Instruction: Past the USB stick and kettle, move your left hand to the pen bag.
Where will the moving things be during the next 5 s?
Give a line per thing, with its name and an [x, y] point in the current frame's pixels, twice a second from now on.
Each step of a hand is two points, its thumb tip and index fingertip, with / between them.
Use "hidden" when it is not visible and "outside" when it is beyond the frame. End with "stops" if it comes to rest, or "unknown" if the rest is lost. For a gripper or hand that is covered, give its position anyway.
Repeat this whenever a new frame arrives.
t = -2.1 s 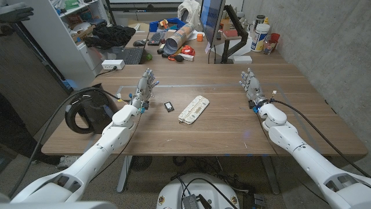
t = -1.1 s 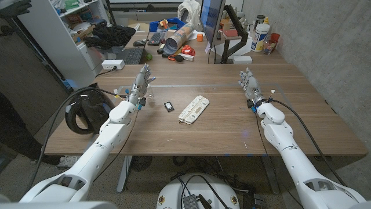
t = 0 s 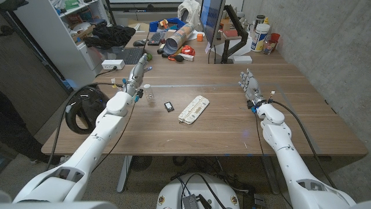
left robot hand: [151, 68]/[146, 53] [152, 64]/[147, 49] [154, 60]/[151, 45] [157, 57]/[156, 43] [162, 56]/[161, 42] [165, 54]/[166, 42] [169, 53]/[170, 41] [172, 52]/[174, 41] [176, 51]/[177, 41] [181, 48]/[181, 41] [184, 47]/[185, 41]

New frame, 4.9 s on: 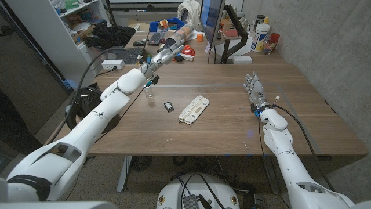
left robot hand: [184, 47]/[184, 41] [187, 49]/[187, 42] [190, 51]/[191, 43] [194, 54]/[195, 45] [196, 58]/[198, 48] [199, 62]/[202, 52] [202, 66]/[205, 55] [203, 69]/[206, 59] [203, 71]/[206, 62] [203, 74]/[207, 65] [203, 76]/[207, 67]

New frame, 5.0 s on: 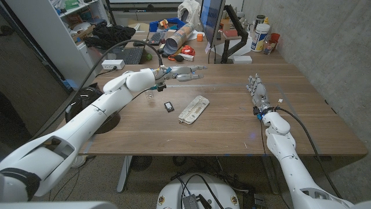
left robot hand: [203, 76]/[207, 67] [203, 78]/[207, 70] [202, 82]/[206, 73] [202, 84]/[206, 76] [201, 86]/[205, 78] [201, 88]/[205, 81] [201, 90]/[205, 82] [200, 92]/[204, 84] [199, 93]/[204, 86] stops

